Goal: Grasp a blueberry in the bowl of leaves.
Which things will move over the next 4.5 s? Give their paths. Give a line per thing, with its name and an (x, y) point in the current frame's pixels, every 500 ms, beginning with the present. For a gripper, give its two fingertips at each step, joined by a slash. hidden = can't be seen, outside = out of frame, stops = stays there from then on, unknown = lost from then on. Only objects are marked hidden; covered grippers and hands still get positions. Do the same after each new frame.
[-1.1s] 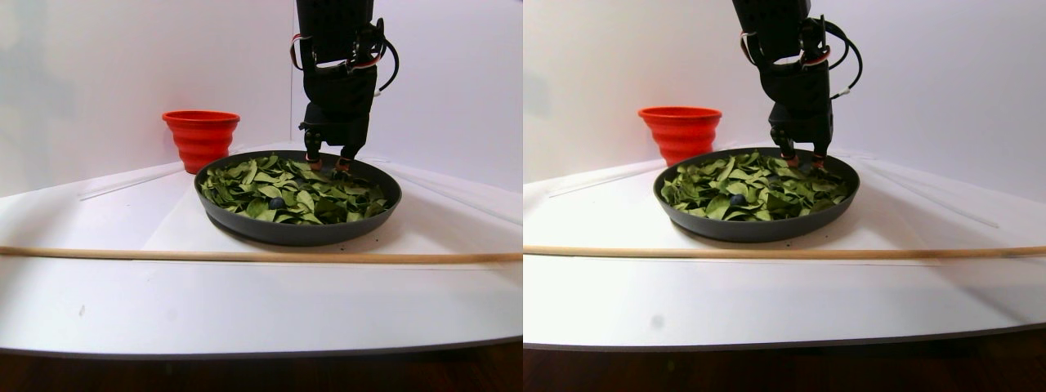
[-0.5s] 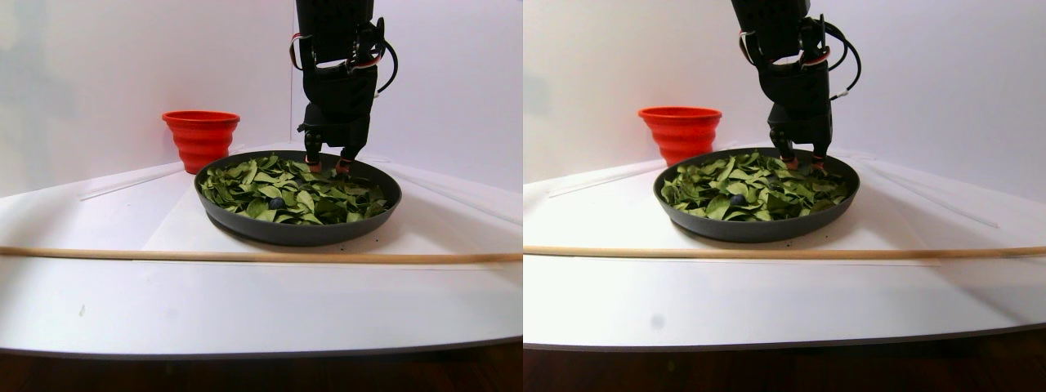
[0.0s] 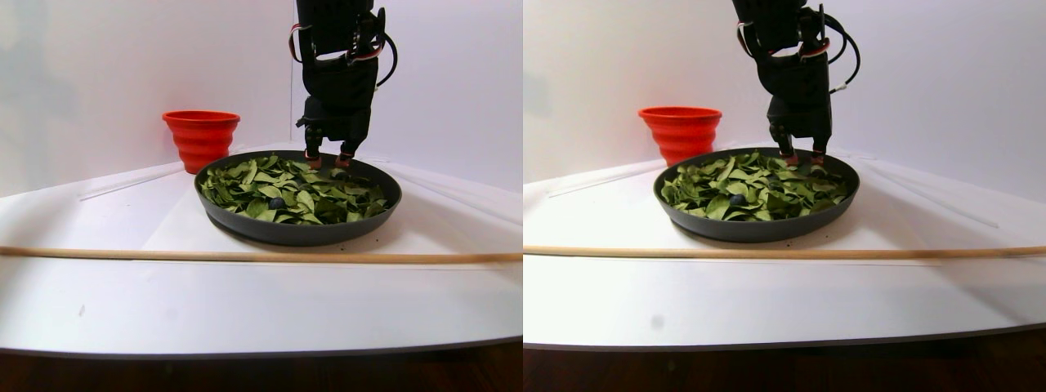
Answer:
black robot gripper: (315, 168)/(340, 168) (322, 167)/(346, 166) (325, 166)/(350, 164) (326, 169)/(353, 168) (327, 176)/(355, 175) (328, 179)/(358, 178) stops

